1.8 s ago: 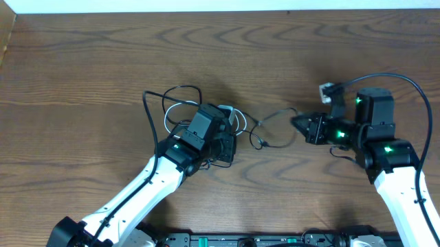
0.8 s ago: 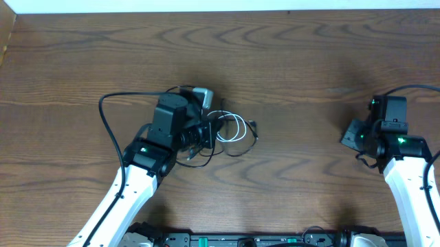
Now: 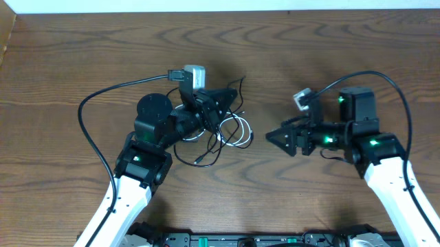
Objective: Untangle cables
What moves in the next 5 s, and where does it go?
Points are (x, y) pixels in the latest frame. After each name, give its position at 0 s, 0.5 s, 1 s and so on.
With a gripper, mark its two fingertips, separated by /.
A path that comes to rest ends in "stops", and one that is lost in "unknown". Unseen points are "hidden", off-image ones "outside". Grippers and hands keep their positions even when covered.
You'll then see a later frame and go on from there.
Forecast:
thin black cable: (232, 119) (230, 115) (237, 113) (242, 114) (244, 117) (247, 121) (282, 122) (390, 85) (390, 131) (380, 134) (373, 133)
robot's left gripper: (233, 89)/(234, 89) (238, 87)/(239, 87) (256, 96)/(257, 96) (257, 96)/(257, 96) (256, 96)/(257, 96) (246, 105)/(253, 106) (199, 123)/(211, 121) (183, 134)/(196, 132) (182, 136)/(195, 134) stops
robot's right gripper: (265, 136)/(278, 125) (237, 134)/(252, 115) (258, 96)/(277, 91) (237, 105)/(259, 95) (238, 97)/(248, 91) (243, 103)/(243, 103) (306, 108)/(306, 108) (401, 91)/(401, 91) (406, 102)/(438, 117) (400, 108)/(437, 127) (362, 127)/(393, 148)

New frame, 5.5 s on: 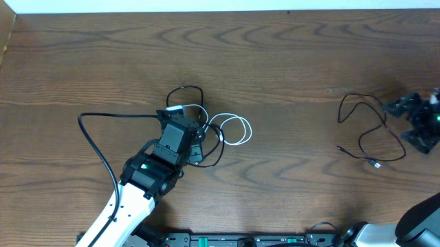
thin black cable: (371, 129) (375, 134) (377, 137) (378, 138) (379, 139) (382, 140) (391, 140) (400, 140) (404, 140) stops
robot's left gripper: (182, 138)/(194, 136) (182, 138)/(194, 136) (181, 139)/(193, 137) (188, 140)/(204, 138) (193, 147)/(209, 145) (193, 148)/(209, 146) (194, 149)/(210, 147) (197, 139)/(216, 137) (203, 135)/(221, 132) (211, 133)/(224, 130) (217, 130)/(229, 127)
robot's right gripper: (385, 107)/(402, 133) (387, 105)/(406, 131) (315, 108)/(343, 111) (271, 124)/(301, 119) (295, 136)/(320, 137) (345, 129)/(370, 139) (373, 124)/(391, 141) (306, 118)/(326, 124) (289, 130)/(314, 129) stops

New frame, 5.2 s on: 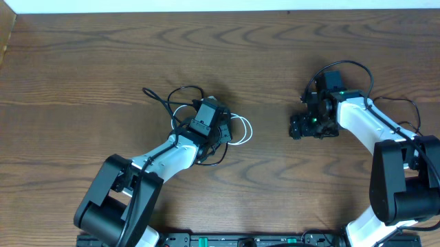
thick black cable: (197, 126) (206, 117) (249, 126) (261, 128) (254, 125) (255, 124) (250, 143) (239, 171) (238, 169) (235, 167) (231, 169)
white cable: (214, 126) (221, 121) (234, 117) (238, 116) stops
robot's left gripper: (216, 130)/(228, 127) (224, 122)/(226, 121) (264, 140)/(265, 140) (254, 139)/(255, 140) (260, 135)/(261, 136) (262, 136)/(263, 138) (256, 142)/(259, 144) (244, 142)/(250, 146) (218, 143)/(225, 145) (198, 144)/(206, 145) (169, 143)/(178, 141)
robot's right gripper: (291, 134)/(315, 133) (291, 134)/(316, 133) (287, 134)/(313, 133) (266, 126)/(284, 123) (252, 124)/(265, 115) (244, 113)/(248, 107) (268, 122)/(272, 120) (256, 134)/(270, 130) (253, 162)/(269, 157) (240, 179)/(254, 174) (252, 184)/(260, 181)

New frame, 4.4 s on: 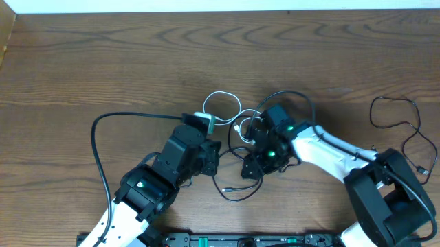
thick black cable: (237, 166) (231, 169) (231, 169) (230, 169) (230, 169) (232, 163) (234, 156) (258, 125) (298, 135) (299, 148) (299, 148)
white cable: (239, 118) (239, 118) (239, 118) (239, 118) (239, 118) (239, 118) (239, 117) (242, 109) (245, 104) stops
robot's left gripper: (213, 142)/(220, 144) (171, 142)/(180, 141) (169, 144)/(178, 142) (168, 145)/(177, 143) (168, 146)/(177, 145) (160, 145)/(168, 142) stops
robot's right gripper: (243, 176)/(257, 170) (244, 181)/(253, 178) (257, 180)/(263, 178) (244, 163)/(257, 158) (232, 158)/(246, 145) (236, 167)/(240, 163) (243, 158)/(243, 158) (298, 70)/(298, 70) (438, 74)/(438, 74) (351, 108)/(364, 113) (293, 132)/(309, 134)

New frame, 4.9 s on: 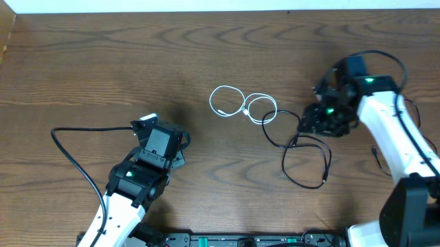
thick black cable: (299, 148) (299, 148) (297, 147) (295, 143) (295, 139) (287, 112) (307, 117) (316, 119) stops
robot's right gripper: (298, 130)/(313, 133) (276, 147)/(293, 144) (269, 146)/(288, 140) (280, 152)/(286, 150) (279, 149)/(279, 149) (310, 83)/(310, 83) (414, 74)/(414, 74) (383, 92)/(397, 98) (318, 108)/(332, 113) (300, 119)/(315, 120) (305, 127)/(311, 127)

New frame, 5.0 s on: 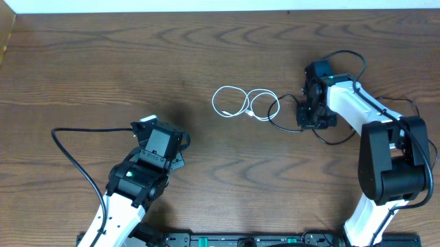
thick black cable: (313, 120) (311, 131) (300, 102) (321, 98) (344, 117) (357, 133) (355, 134) (353, 134) (350, 134) (337, 136) (330, 139)
white cable: (248, 104) (250, 108) (250, 108) (250, 108) (254, 109) (257, 109) (258, 109) (258, 110) (258, 110) (255, 110) (243, 119)
robot's right gripper: (305, 127)/(311, 127) (308, 135)/(308, 135) (324, 84)/(324, 84) (378, 62)/(378, 62) outside (395, 96)/(410, 107) (328, 114)/(343, 120) (285, 127)/(298, 125) (282, 131)/(284, 131) (265, 134)/(265, 134) (299, 95)/(299, 95)

